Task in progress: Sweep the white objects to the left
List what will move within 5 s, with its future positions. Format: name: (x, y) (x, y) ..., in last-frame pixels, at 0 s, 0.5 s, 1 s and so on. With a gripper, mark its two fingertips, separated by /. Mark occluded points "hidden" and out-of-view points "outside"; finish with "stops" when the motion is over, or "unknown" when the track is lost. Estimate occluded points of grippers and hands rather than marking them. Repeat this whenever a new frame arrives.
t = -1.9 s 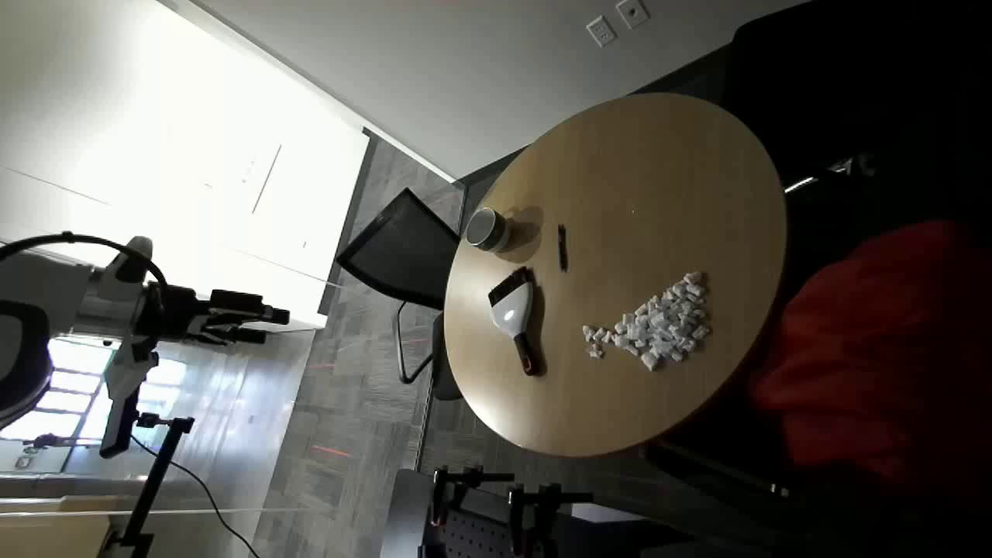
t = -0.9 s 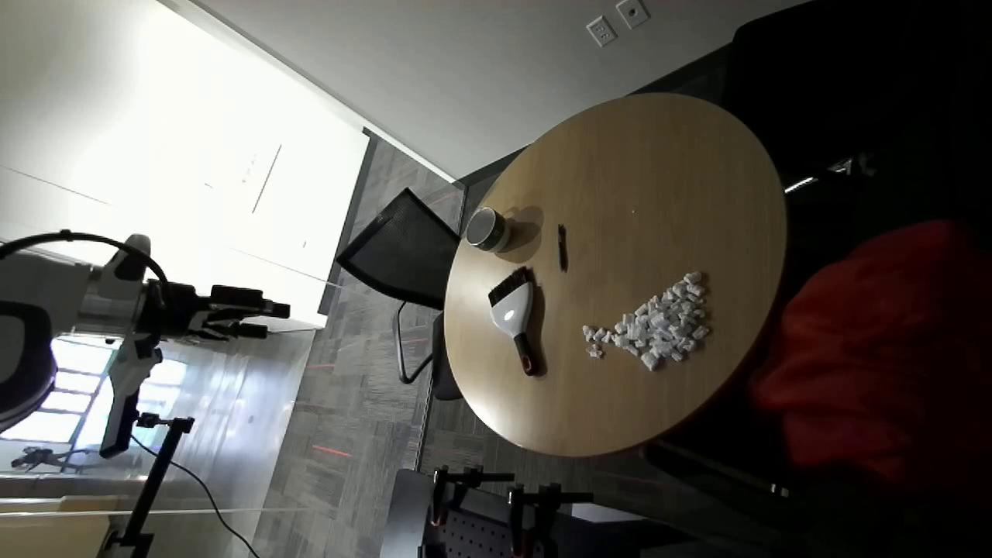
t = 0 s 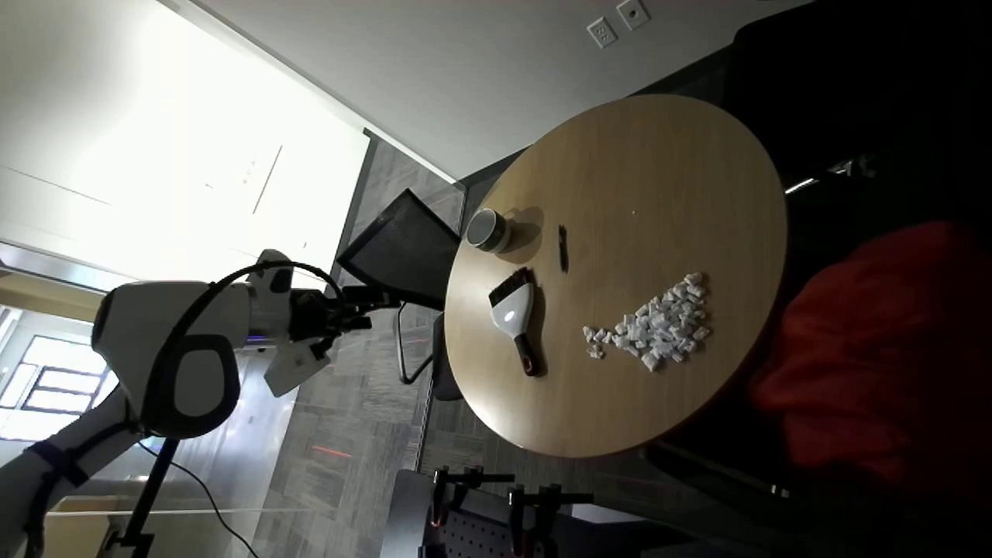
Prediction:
gripper: (396, 299)/(370, 320) (401, 298)/(377, 322) (450, 317)/(427, 344) (465, 330)/(439, 353) (468, 323)/(444, 347) (467, 320)/(446, 348) (498, 321)/(475, 346) (538, 335)/(514, 358) (532, 332)/(509, 355) (518, 323)/(497, 346) (526, 326)/(507, 350)

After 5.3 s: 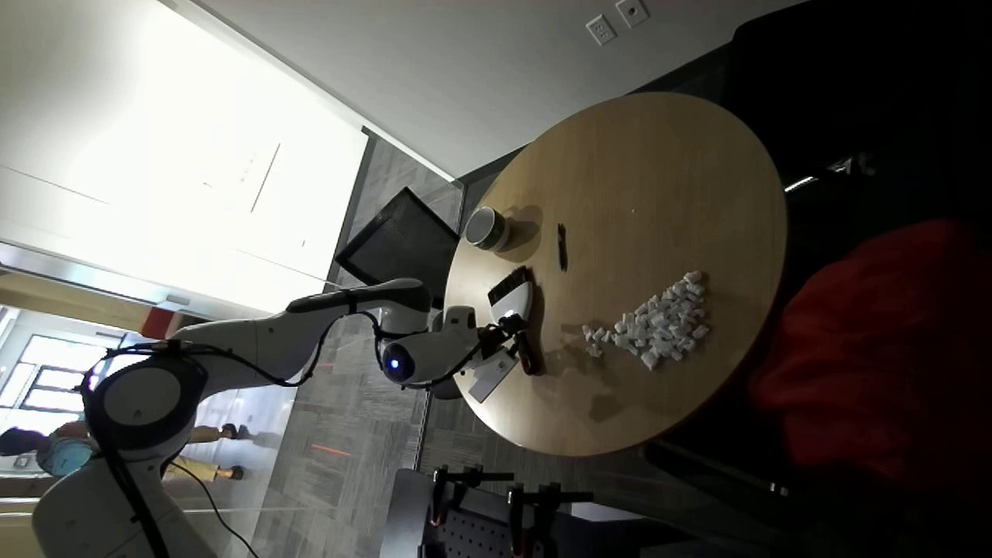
white hand brush with black bristles: (513, 315) (513, 315) (513, 315) (513, 315) (513, 315) (515, 315) (515, 311) (515, 307) (515, 308) (521, 296) (537, 297)
gripper: (526, 328)/(507, 351) (527, 332)/(509, 357) (529, 334)/(507, 356) (534, 343)/(508, 360) (538, 345)/(515, 358) (531, 345)/(520, 351) (527, 349)/(517, 355) (514, 348)/(503, 351) stops

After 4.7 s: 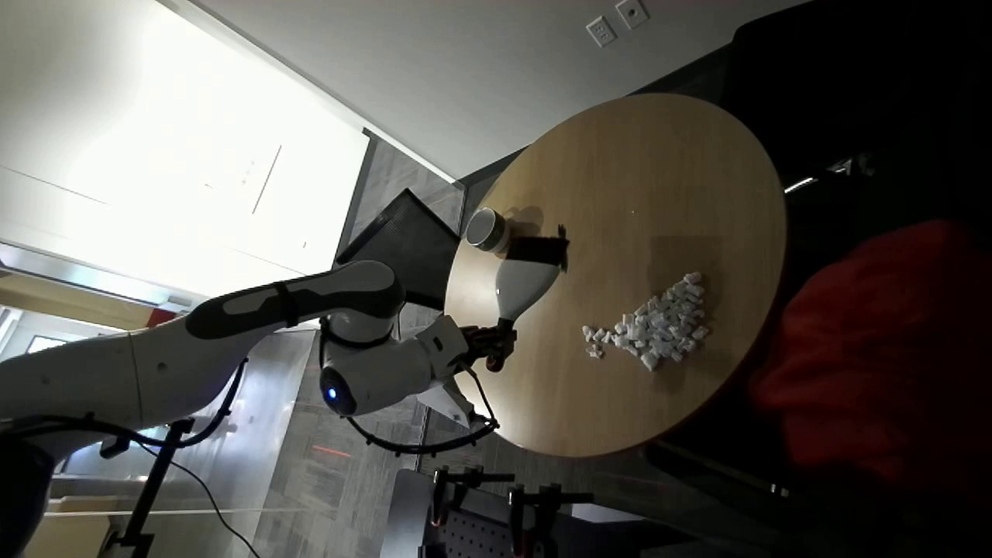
white hand brush with black bristles: (524, 291) (544, 301) (569, 325) (582, 333) (594, 340) (603, 342) (600, 338) (600, 338) (602, 340) (622, 337) (656, 313)
gripper: (514, 338)/(501, 334) (518, 349)/(505, 338) (533, 375)/(521, 361) (544, 394)/(533, 378) (560, 407)/(550, 388) (545, 382)/(536, 361) (544, 380)/(534, 359) (544, 380)/(534, 359) (545, 380)/(536, 358) (555, 386)/(544, 364) (592, 352)/(581, 331)

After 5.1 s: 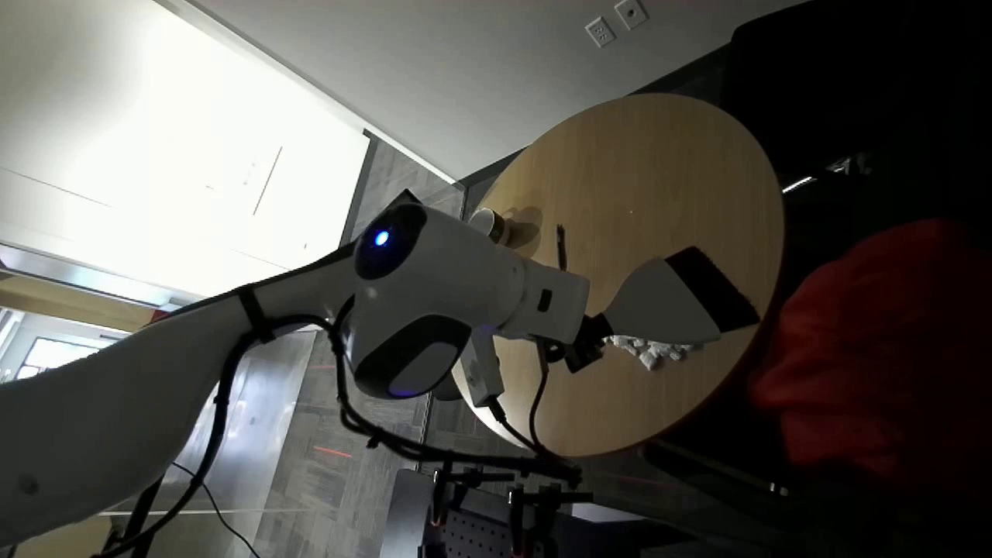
white hand brush with black bristles: (665, 305) (663, 299) (663, 292) (663, 277) (664, 275) (657, 283) (649, 292) (626, 305) (590, 316) (550, 327) (522, 335)
pile of small white pieces: (657, 324) (657, 324) (657, 324) (657, 324) (657, 324) (657, 324) (656, 326) (647, 334) (630, 345) (615, 351) (604, 352)
gripper: (600, 345)/(589, 325) (610, 336)/(599, 317) (611, 327)/(600, 309) (616, 309)/(605, 293) (620, 305)/(609, 291) (617, 310)/(606, 296) (613, 318)/(602, 304) (589, 326)/(580, 312) (551, 337)/(544, 324) (513, 354)/(507, 343) (485, 364)/(479, 354)

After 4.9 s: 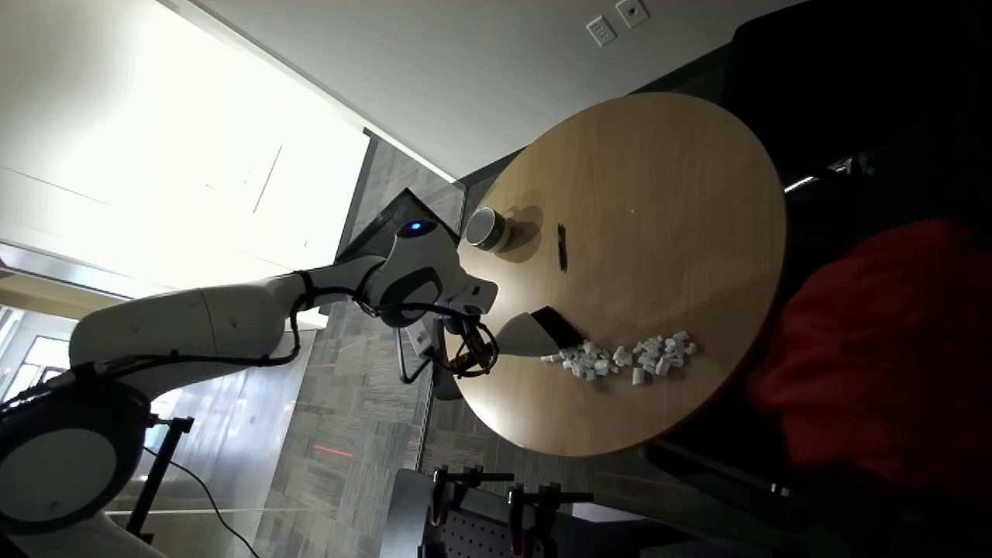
white hand brush with black bristles: (522, 336) (524, 326) (572, 329) (610, 325) (638, 328) (645, 335) (637, 339) (626, 345) (615, 351) (597, 354) (568, 351)
pile of small white pieces: (605, 352) (603, 352) (603, 352) (603, 352) (603, 352) (603, 352) (603, 352) (601, 352) (598, 353) (590, 354) (571, 357)
gripper: (488, 364)/(481, 354) (486, 355)/(479, 343) (514, 357)/(507, 339) (550, 357)/(544, 336) (573, 351)/(567, 330) (592, 355)/(587, 335) (582, 356)/(577, 336) (581, 361)/(577, 342) (570, 367)/(566, 348) (549, 367)/(545, 349) (523, 363)/(519, 346)

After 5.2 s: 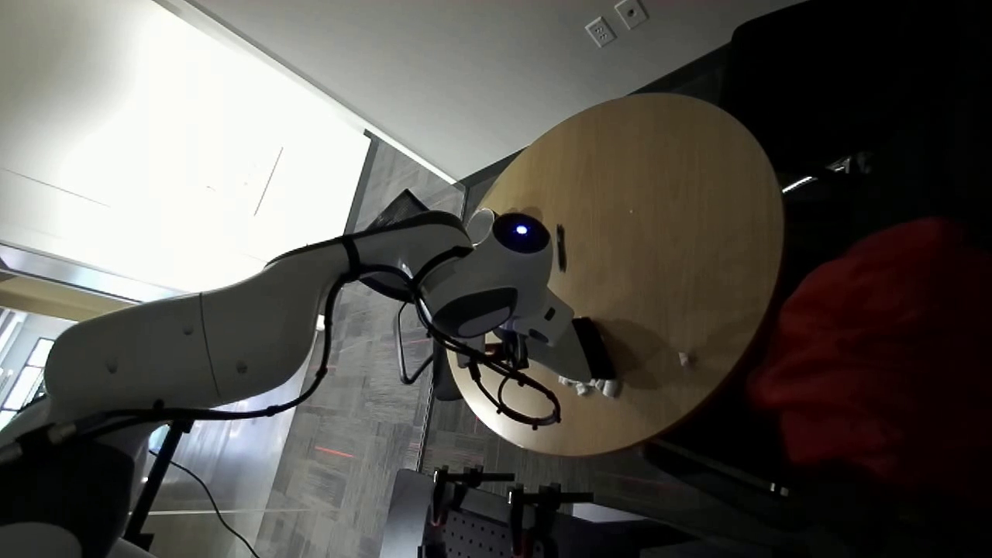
white hand brush with black bristles: (556, 350) (531, 355) (507, 361) (491, 365) (498, 363) (527, 367) (547, 382) (548, 387) (550, 391) (555, 391) (521, 391)
pile of small white pieces: (563, 358) (544, 362) (529, 369) (522, 371) stops
gripper: (513, 363)/(509, 347) (489, 372)/(484, 357) (465, 382)/(461, 368) (452, 386)/(446, 373) (458, 384)/(452, 370) (486, 386)/(481, 369) (496, 401)/(493, 382) (497, 404)/(494, 384) (501, 405)/(499, 386) (504, 403)/(502, 384) (477, 406)/(474, 389)

